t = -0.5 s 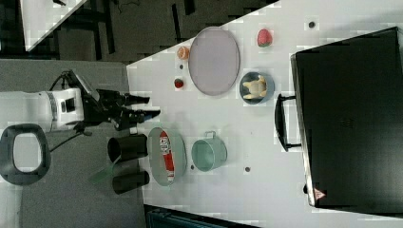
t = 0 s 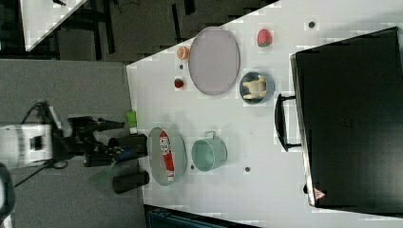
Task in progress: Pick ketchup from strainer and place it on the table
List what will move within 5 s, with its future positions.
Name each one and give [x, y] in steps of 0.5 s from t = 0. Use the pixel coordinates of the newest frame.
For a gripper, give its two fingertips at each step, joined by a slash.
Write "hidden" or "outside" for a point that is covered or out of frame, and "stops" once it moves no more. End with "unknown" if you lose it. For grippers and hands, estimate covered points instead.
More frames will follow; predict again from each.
red ketchup bottle: [166, 155] [166, 155] [166, 155] [166, 155] [167, 154] [167, 154] [165, 153] [163, 153] [152, 148] [131, 140] [160, 125]
black robot gripper: [125, 125]/[130, 152] [128, 135]/[132, 155] [132, 145]/[133, 157] [136, 155]/[134, 160] [154, 155]/[153, 158] [171, 154]/[172, 156] [170, 151]/[170, 153] [168, 148]/[169, 151] [158, 142]/[158, 145] [137, 134]/[138, 136] [168, 119]/[170, 122]

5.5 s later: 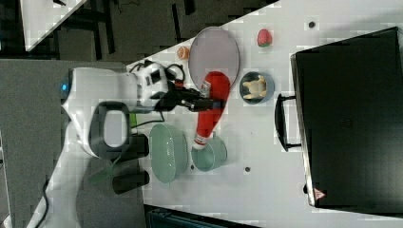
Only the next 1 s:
red ketchup bottle: [212, 108] [222, 118] [232, 129]
black robot gripper: [220, 103]/[224, 105] [231, 113]/[232, 116] [241, 124]/[240, 127]

